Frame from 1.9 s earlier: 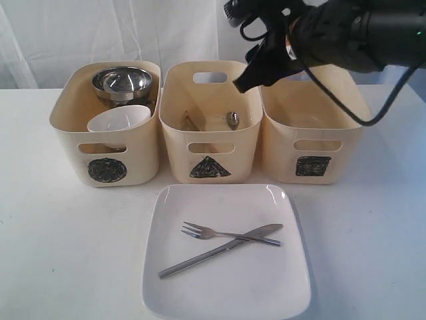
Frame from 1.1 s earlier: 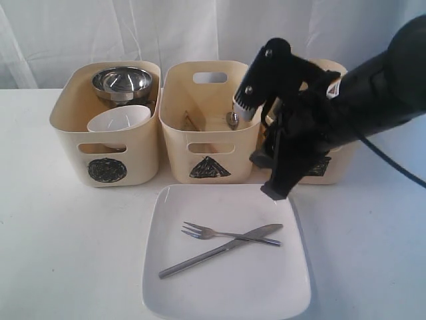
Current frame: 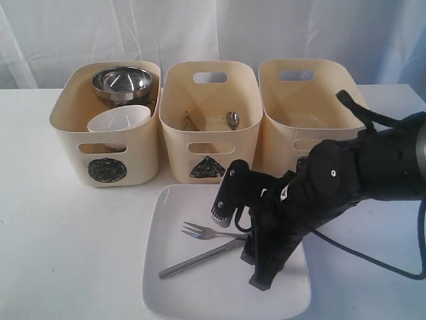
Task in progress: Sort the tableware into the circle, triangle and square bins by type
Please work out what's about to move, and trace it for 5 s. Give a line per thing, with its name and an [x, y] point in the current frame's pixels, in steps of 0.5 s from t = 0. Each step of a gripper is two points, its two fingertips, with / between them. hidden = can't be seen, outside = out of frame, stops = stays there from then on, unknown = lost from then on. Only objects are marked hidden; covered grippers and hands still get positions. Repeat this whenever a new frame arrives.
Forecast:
metal fork: [228, 235] [228, 235] [230, 233] [227, 203] [222, 172] [222, 148] [223, 237] [224, 290] stops
black robot gripper: [242, 258]/[253, 229] [241, 252]/[252, 230] [243, 240]/[246, 234] [241, 213]/[244, 208] [239, 185]/[242, 180] [234, 139]/[237, 133] [227, 112]/[230, 108] [225, 106]/[227, 101] [229, 139]/[234, 129] [226, 181]/[237, 163] [228, 216]/[240, 197]

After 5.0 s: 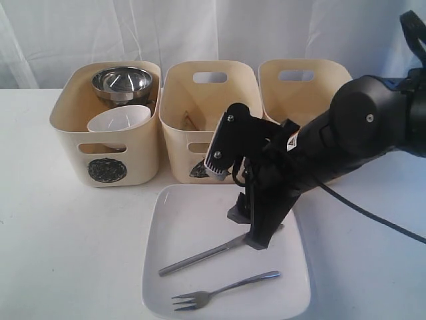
metal fork: [224, 290] [224, 290] [224, 290] [224, 287] [223, 274] [220, 235] [210, 164] [200, 85] [193, 81] [209, 87] [206, 117]
black robot gripper: [228, 216]/[240, 197] [244, 297]/[253, 271] [234, 296]/[242, 274] [226, 293]/[232, 276] [223, 279]/[225, 272] [222, 240]/[225, 234] [214, 171]/[218, 165] [204, 94]/[208, 89] [195, 90]/[199, 86] [208, 92]/[213, 89] [190, 93]/[202, 83]

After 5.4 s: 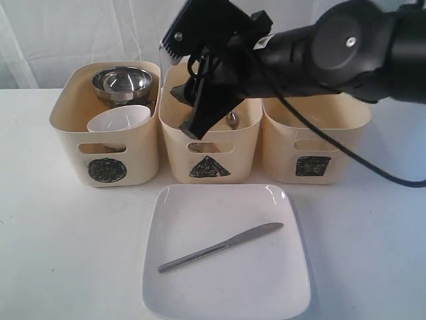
metal table knife: [222, 247] [222, 247] [222, 247] [222, 247] [222, 247] [222, 247] [226, 250] [230, 253] [233, 239] [232, 231] [231, 236]
black robot gripper: [172, 93]/[190, 77] [186, 168]/[202, 148] [205, 239]/[215, 214] [214, 263]/[218, 235] [216, 266]/[218, 239] [209, 258]/[214, 243] [210, 258]/[214, 246] [211, 258]/[213, 249] [214, 241]/[216, 232] [212, 230]/[215, 223] [203, 234]/[207, 218]

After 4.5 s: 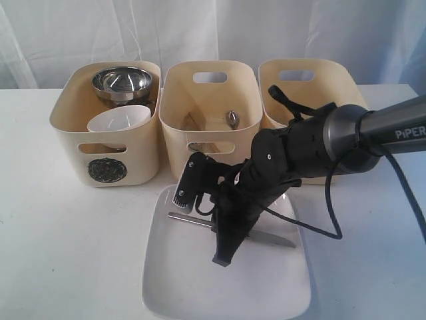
metal table knife: [232, 231] [231, 236] [231, 235] [233, 221] [225, 159] [214, 84] [206, 78] [202, 100] [199, 117] [197, 134] [196, 141]
black robot gripper: [212, 230]/[215, 223] [203, 234]/[207, 218] [203, 228]/[206, 219] [205, 215]/[208, 207] [199, 152]/[204, 145] [199, 79]/[204, 73] [198, 73]/[204, 69] [213, 77]/[219, 81] [241, 64]/[248, 82] [268, 51]/[277, 84] [288, 107]/[300, 140]

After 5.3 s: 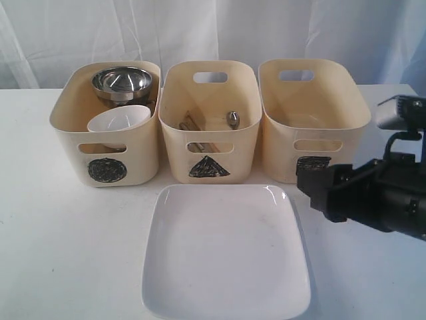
white square plate: [226, 253] [226, 253] [226, 253] [226, 253] [226, 253] [226, 253] [222, 253] [216, 254] [212, 257] [209, 259] [203, 242]
black robot gripper: [298, 175]/[311, 202] [307, 200]/[318, 224] [307, 221]/[319, 242] [308, 243]/[319, 261] [292, 238]/[309, 255] [284, 230]/[304, 248] [274, 225]/[292, 240] [270, 224]/[282, 235] [267, 221]/[276, 231] [265, 217]/[271, 225] [263, 189]/[268, 198]

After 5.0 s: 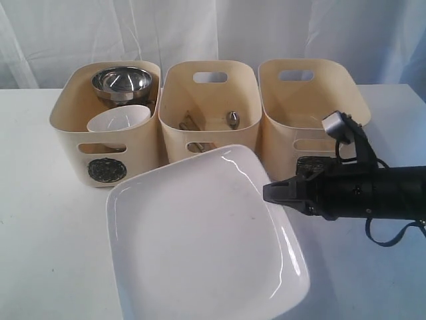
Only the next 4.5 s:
white square plate: [203, 244] [206, 209] [225, 154] [252, 95] [308, 53] [346, 43] [369, 53] [359, 63] [346, 66] [338, 73]
black robot gripper: [263, 191]/[268, 199] [272, 159]/[277, 169] [298, 120]/[303, 128] [329, 69]/[333, 77] [382, 38]/[387, 44] [419, 31]/[423, 37] outside [407, 20]/[411, 25] [376, 22]/[381, 28] [356, 35]/[360, 41]

